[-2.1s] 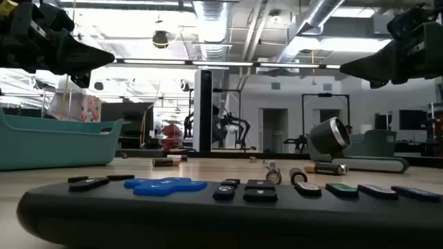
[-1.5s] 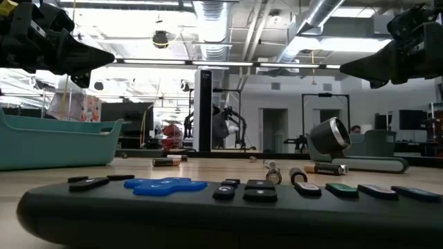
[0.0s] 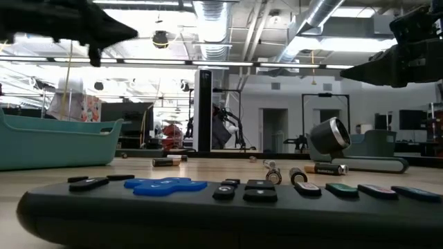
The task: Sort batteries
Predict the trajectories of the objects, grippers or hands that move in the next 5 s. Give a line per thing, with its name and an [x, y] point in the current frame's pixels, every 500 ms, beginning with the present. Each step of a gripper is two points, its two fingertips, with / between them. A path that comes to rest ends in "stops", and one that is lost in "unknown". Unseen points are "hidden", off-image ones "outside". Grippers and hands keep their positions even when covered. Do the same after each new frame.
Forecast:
black and silver battery: [177, 158] [177, 158] [177, 158] [177, 158] [177, 158] [177, 158] [177, 158] [178, 158] [186, 157] [196, 157] [206, 156]
robot's left gripper: [141, 38]/[141, 38] [175, 81]/[175, 81] [182, 129]/[182, 129] [181, 144]/[184, 144] [177, 145]/[181, 146] [174, 149]/[178, 151] [175, 156]/[179, 158] [177, 164]/[180, 166] [179, 166]/[180, 166] [184, 162]/[184, 163] [210, 157]/[211, 157]
robot's right gripper: [341, 75]/[340, 76] [345, 21]/[344, 23] [349, 1]/[349, 3] [339, 23]/[339, 24] stops

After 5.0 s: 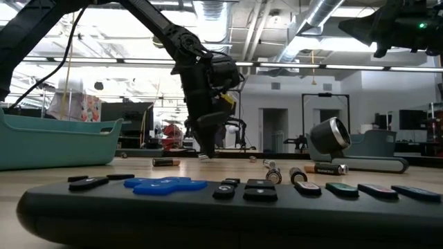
black and silver battery: [206, 156] [253, 120] [278, 88] [292, 85] [318, 99] [323, 112] [320, 108] [316, 104] [318, 120] [318, 118] hidden
robot's left gripper: [210, 157]/[211, 157] [268, 113]/[269, 112] [283, 83]/[285, 81] [287, 74]/[289, 73] [323, 90]/[325, 89] [323, 104]/[325, 103] [320, 103]/[322, 102] [318, 99]/[321, 98] [319, 114]/[321, 113] [318, 115]/[321, 113] [313, 117]/[318, 114]
robot's right gripper: [338, 25]/[338, 26] [340, 21]/[340, 23] [348, 6]/[348, 8] [352, 1]/[352, 3] outside outside stops

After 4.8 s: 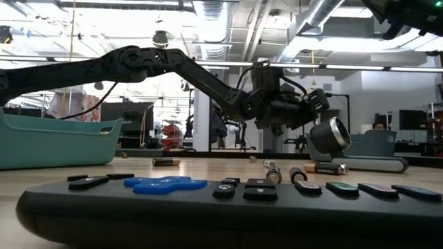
robot's left gripper: [315, 116]/[318, 114] [312, 119]/[320, 114] [330, 101]/[337, 97] [341, 104]/[341, 104] [331, 92]/[331, 92] [340, 80]/[340, 80] [295, 60]/[295, 60] [215, 35]/[215, 35] [165, 32]/[165, 32] [157, 37]/[157, 37] [156, 40]/[156, 40]
robot's right gripper: outside outside outside outside outside outside outside [305, 39]/[306, 40] [257, 97]/[259, 97] [244, 141]/[256, 143] [239, 162]/[255, 163]

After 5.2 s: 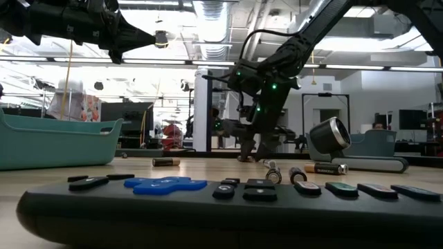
black and copper battery: [246, 159] [243, 159] [241, 159] [234, 159] [217, 139] [174, 106] [112, 94] hidden hidden hidden hidden
robot's left gripper: [156, 40]/[156, 40] [156, 41]/[156, 41] [156, 41]/[156, 41] [156, 42]/[156, 42] [156, 43]/[156, 43] [152, 35]/[152, 35] [139, 27]/[139, 27] [138, 29]/[138, 29] [138, 32]/[138, 32] [138, 35]/[138, 35] [163, 56]/[163, 56]
robot's right gripper: [243, 165]/[257, 165] [247, 166]/[250, 165] [242, 166]/[245, 166] [233, 164]/[236, 164] [221, 149]/[224, 149] [166, 84]/[168, 87] [102, 76]/[105, 78] [69, 88]/[82, 96] [64, 80]/[82, 89] [139, 56]/[150, 65] [241, 49]/[247, 57]

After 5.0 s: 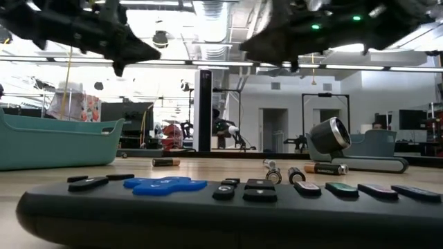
black and silver battery: [269, 164] [269, 164] [269, 164] [269, 164] [271, 164] [270, 164] [263, 164] [262, 158] [270, 143] [278, 128] [304, 99]
robot's left gripper: [163, 56]/[163, 56] [214, 85]/[214, 85] [261, 114]/[266, 111] [268, 143]/[279, 140] [263, 160]/[277, 156] [262, 164]/[278, 160] [257, 168]/[272, 166] [246, 188]/[255, 189] [267, 181]/[270, 181] [283, 129]/[286, 129] [302, 91]/[305, 90]
robot's right gripper: [241, 49]/[247, 57] [298, 32]/[303, 39] [315, 28]/[320, 35] [315, 32]/[320, 38] [315, 31]/[320, 37] [315, 30]/[320, 36] [315, 30]/[320, 36] [315, 30]/[320, 36] [315, 30]/[320, 36] [315, 27]/[320, 34] [319, 6]/[322, 14]

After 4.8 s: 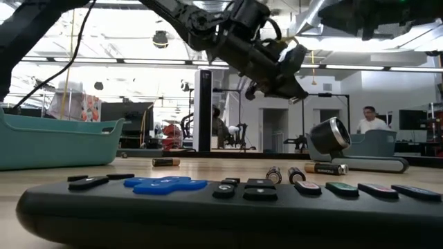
black and silver battery: [298, 98] [317, 101] [326, 116] [317, 100] hidden hidden hidden hidden hidden hidden hidden
robot's left gripper: [303, 97]/[305, 96] [313, 98]/[315, 96] [324, 114]/[326, 113] [319, 94]/[321, 92] [316, 110]/[317, 109] [309, 120]/[311, 119] [309, 124]/[312, 122] [309, 126]/[312, 124] [308, 127]/[313, 123] [324, 90]/[327, 87] [331, 78]/[331, 78]
robot's right gripper: [318, 13]/[321, 21] outside/[324, 5] outside/[324, 4] outside/[324, 3] outside outside outside/[325, 0] outside/[325, 0] outside/[325, 0] outside/[324, 4] outside/[327, 5]

